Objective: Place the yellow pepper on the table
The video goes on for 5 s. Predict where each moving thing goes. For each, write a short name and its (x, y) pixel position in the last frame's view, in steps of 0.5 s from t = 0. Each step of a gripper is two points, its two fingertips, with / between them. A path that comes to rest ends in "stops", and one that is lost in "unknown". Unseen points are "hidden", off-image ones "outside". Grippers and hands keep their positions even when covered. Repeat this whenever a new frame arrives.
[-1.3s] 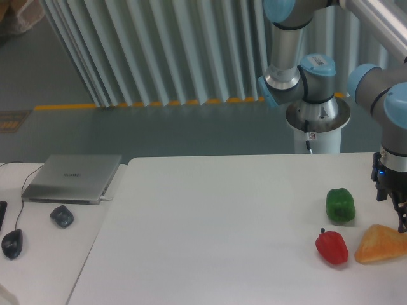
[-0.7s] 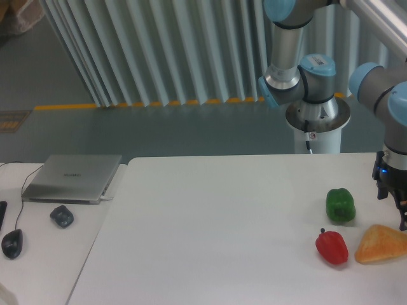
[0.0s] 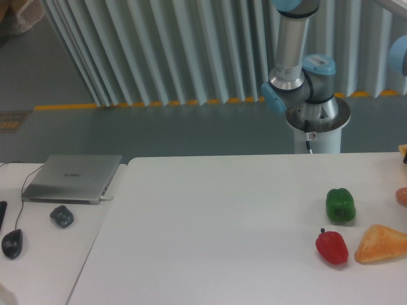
gripper: outside outside outside outside outside outside outside outside outside outside (378, 210)/(365, 211)

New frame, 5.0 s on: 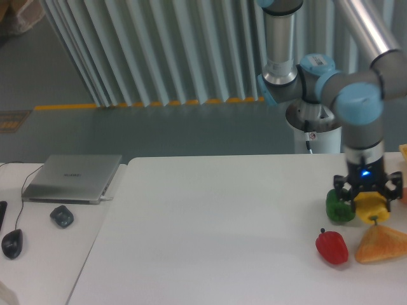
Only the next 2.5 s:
yellow bell pepper: (371, 207) (353, 220) (350, 223) stops
green bell pepper: (340, 205) (335, 205) (331, 205) (330, 204) stops
gripper: (378, 210)/(365, 211) (360, 224)/(346, 224) (374, 222)/(336, 222) (377, 225)/(339, 211) (380, 227)/(360, 200) (382, 227)/(368, 198)

